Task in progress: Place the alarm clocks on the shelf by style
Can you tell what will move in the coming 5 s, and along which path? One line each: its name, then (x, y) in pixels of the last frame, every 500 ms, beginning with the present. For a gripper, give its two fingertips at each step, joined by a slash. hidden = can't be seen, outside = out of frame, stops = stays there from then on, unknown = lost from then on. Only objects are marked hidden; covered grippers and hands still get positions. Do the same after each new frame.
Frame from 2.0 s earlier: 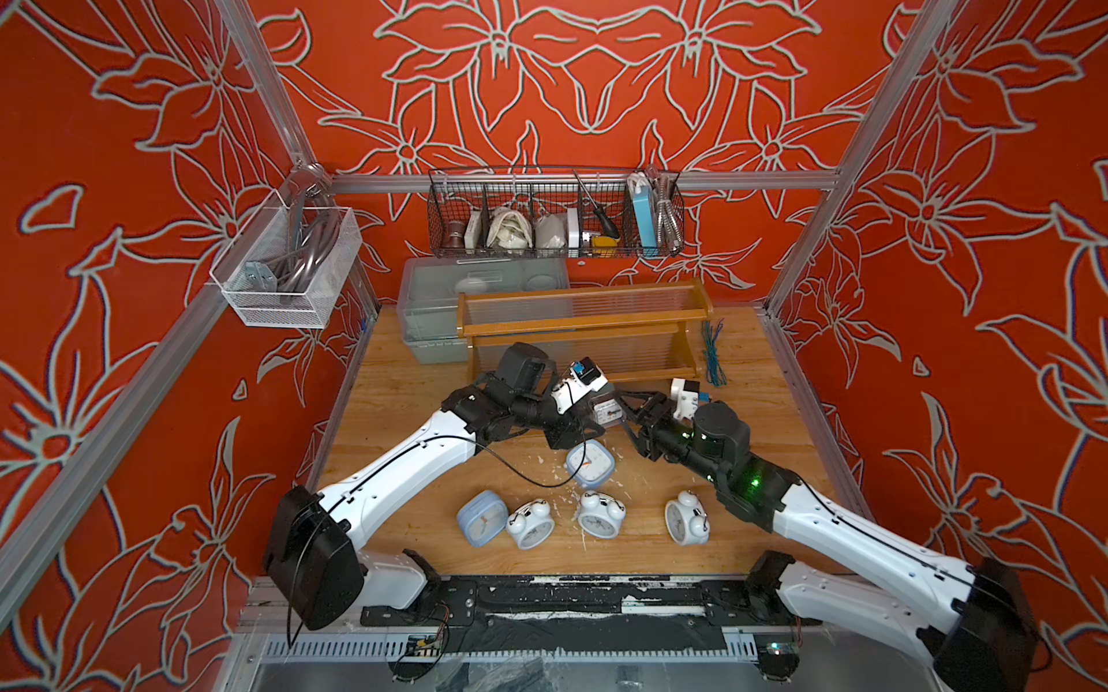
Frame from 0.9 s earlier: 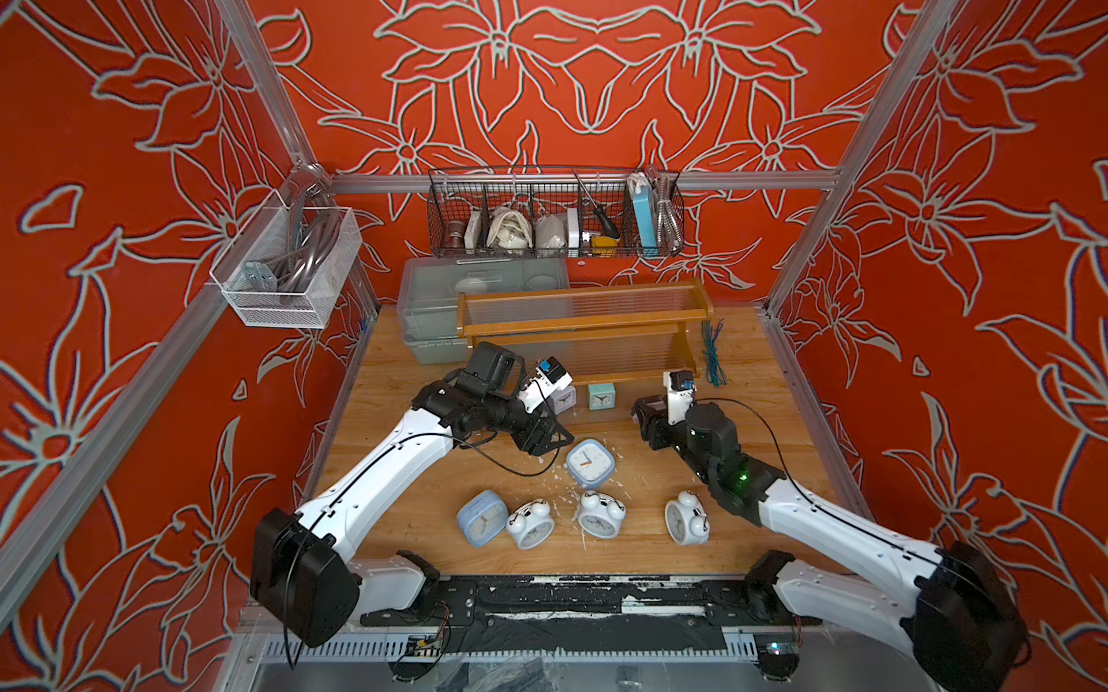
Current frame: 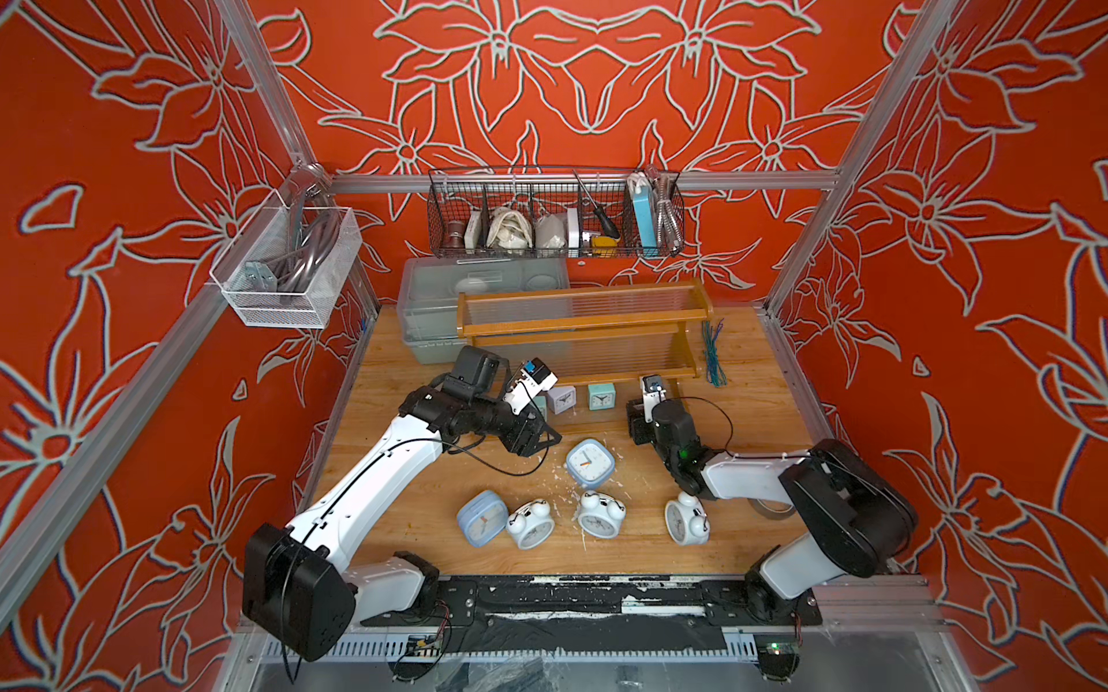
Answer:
blue rounded square clock: (483, 517) (483, 517) (483, 517) (483, 517) (483, 517) (483, 517) (483, 517) (483, 517) (483, 517) (487, 502) (499, 485)
robot's left gripper: (542, 420)/(559, 439) (541, 421)/(558, 440) (540, 423)/(556, 441) (540, 423)/(556, 441) (539, 423)/(556, 442) (527, 441)/(543, 463) (486, 474)/(500, 502) (466, 503)/(480, 530) (472, 503)/(481, 523) (476, 489)/(484, 506) (489, 456)/(495, 475)
robot's right gripper: (629, 405)/(654, 399) (629, 392)/(654, 388) (629, 390)/(654, 387) (627, 390)/(655, 386) (626, 390)/(666, 384) (635, 404)/(676, 397) (627, 423)/(660, 414) (624, 423)/(654, 414) (623, 422)/(652, 413) (608, 430)/(633, 416) (573, 456)/(583, 425)

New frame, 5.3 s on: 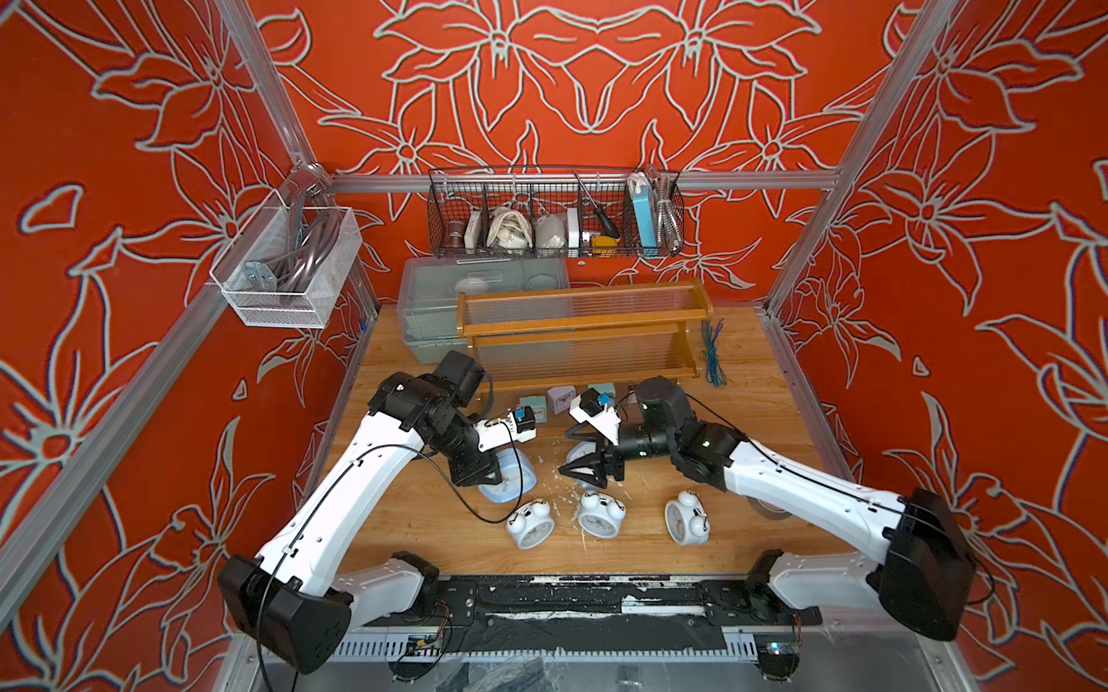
blue rounded square clock: (505, 476) (507, 479) (504, 477) (502, 479) (506, 478) (512, 476) (515, 472) (538, 448) (559, 420) stops
robot's left gripper: (494, 461)/(499, 480) (498, 463)/(502, 483) (493, 464)/(498, 484) (490, 467)/(496, 486) (496, 465)/(501, 484) (501, 461)/(506, 480) (502, 451)/(509, 479) (511, 430)/(524, 460) (533, 410)/(548, 429) (545, 425)/(551, 438) (545, 426)/(550, 438)
robot's right gripper: (560, 471)/(565, 437) (532, 484)/(533, 450) (522, 481)/(524, 448) (519, 483)/(521, 448) (520, 483)/(522, 445) (523, 481)/(524, 454) (526, 477)/(526, 458) (554, 454)/(556, 438) (574, 427)/(577, 412) stops

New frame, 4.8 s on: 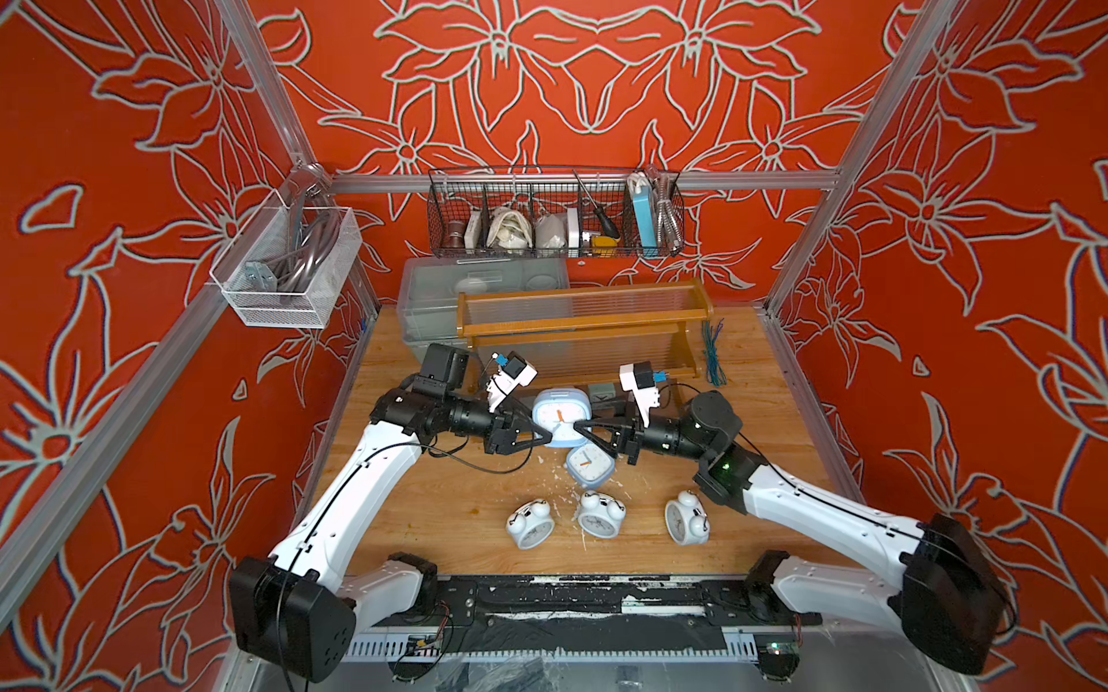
blue rounded square clock: (561, 417) (562, 419) (560, 423) (558, 419) (552, 392) (537, 368) (528, 360) stops
robot's left gripper: (545, 426)/(550, 437) (543, 428)/(548, 440) (542, 432)/(547, 444) (539, 430)/(546, 446) (508, 403)/(524, 420) (481, 390)/(499, 402) (477, 390)/(494, 400) stops
robot's right gripper: (575, 424)/(578, 410) (573, 438)/(582, 410) (575, 430)/(581, 403) (573, 424)/(575, 407) (564, 390)/(568, 375) (544, 365)/(550, 350) (536, 362)/(542, 347) stops

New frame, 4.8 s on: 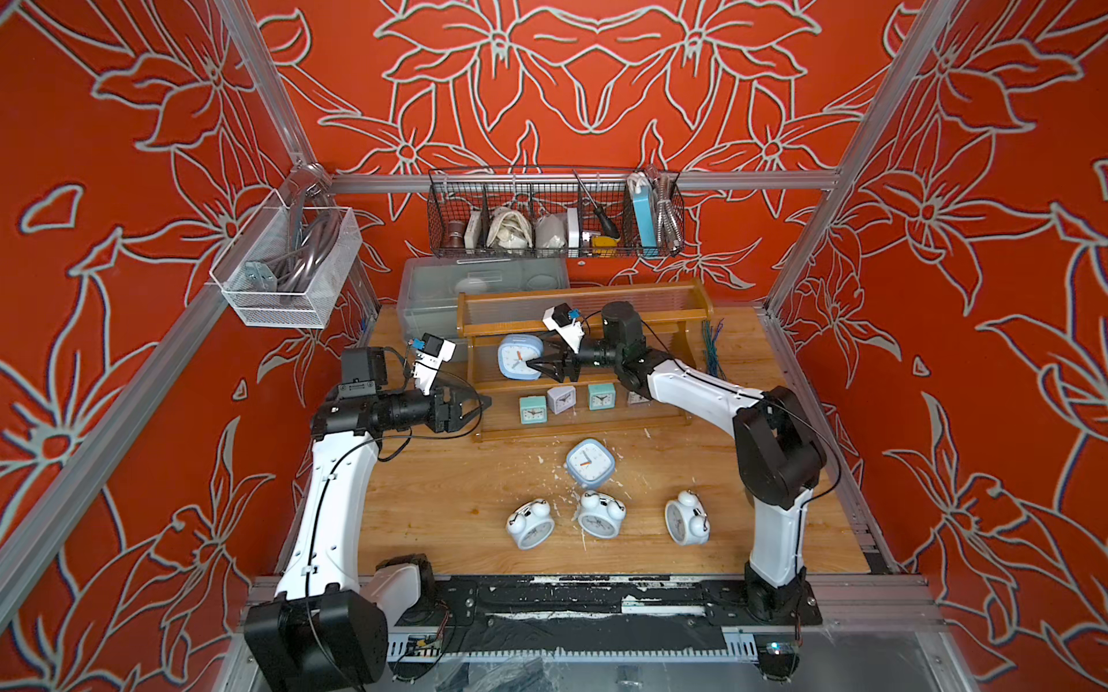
robot's right gripper: (528, 362)/(535, 340) (529, 366)/(537, 343) (531, 370)/(540, 346) (534, 368)/(542, 347) (536, 365)/(542, 348) (537, 364)/(544, 346) (537, 366)/(546, 343) (541, 367)/(553, 342) (542, 364)/(553, 343) (543, 362)/(553, 343) (557, 373)/(572, 353)

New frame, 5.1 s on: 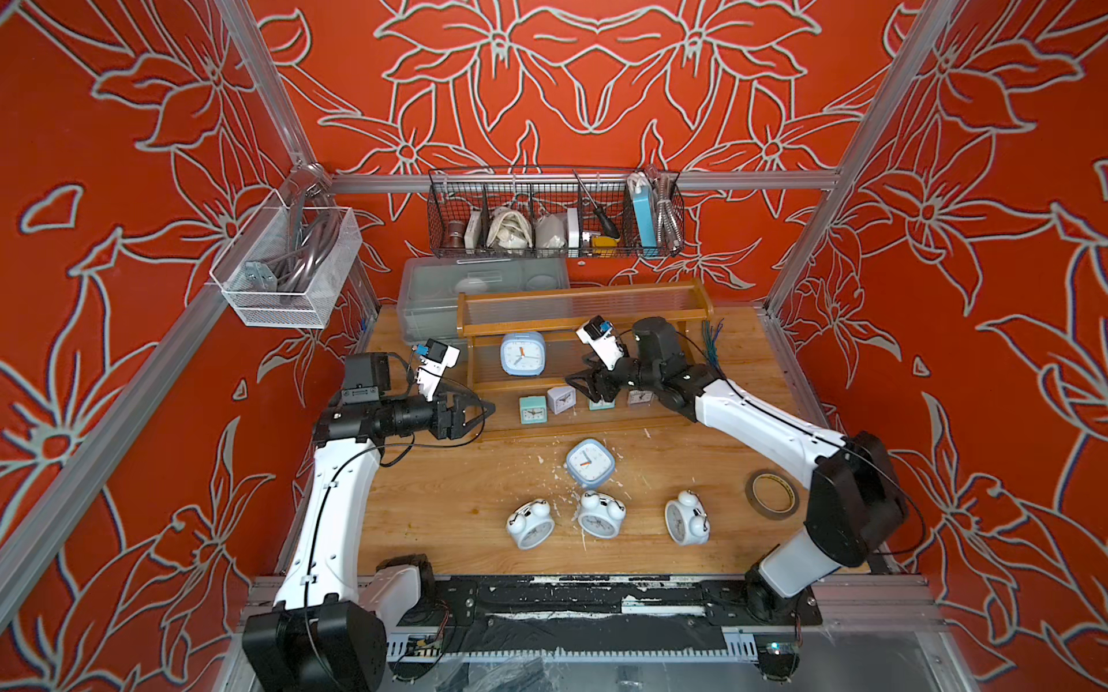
robot's left gripper: (477, 397)/(493, 408) (512, 419)/(529, 433) (518, 425)/(536, 441) (535, 440)/(555, 453) (544, 443)/(564, 457) (544, 443)/(564, 457) (544, 443)/(564, 458) (544, 445)/(563, 460) (544, 446)/(563, 461) (542, 450)/(562, 465) (539, 440)/(559, 457)
robot's right gripper: (566, 379)/(581, 360) (598, 428)/(622, 418) (590, 470)/(622, 452) (595, 457)/(632, 445) (594, 455)/(624, 461) (591, 456)/(611, 465) (594, 460)/(605, 466) (595, 461)/(601, 464) (595, 460)/(598, 462) (594, 457)/(603, 458) (579, 458)/(606, 447)

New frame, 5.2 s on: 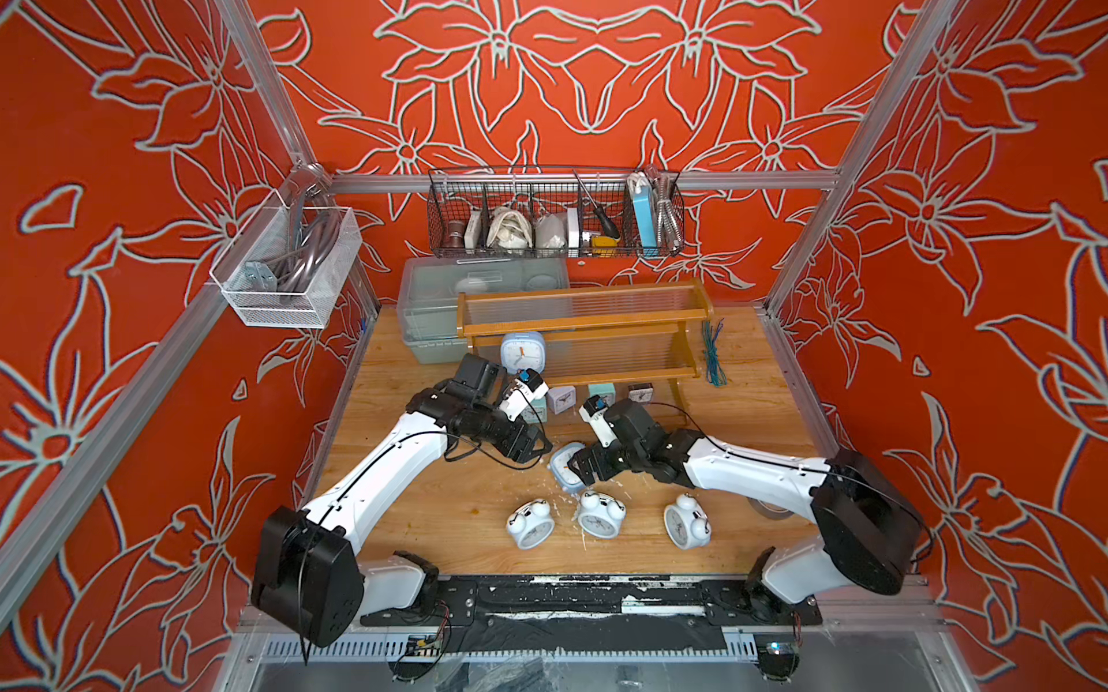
blue rounded square clock: (573, 467) (571, 467) (566, 467) (567, 467) (575, 459) (579, 443) (583, 431) (570, 444) (563, 463) (559, 481) (556, 500)
robot's right gripper: (569, 465)/(601, 447) (556, 477)/(588, 452) (550, 476)/(582, 449) (543, 470)/(574, 446) (563, 467)/(594, 440) (569, 454)/(600, 425) (562, 446)/(593, 416) (558, 451)/(588, 420) (563, 447)/(584, 424) (567, 465)/(590, 441) (566, 492)/(586, 468)

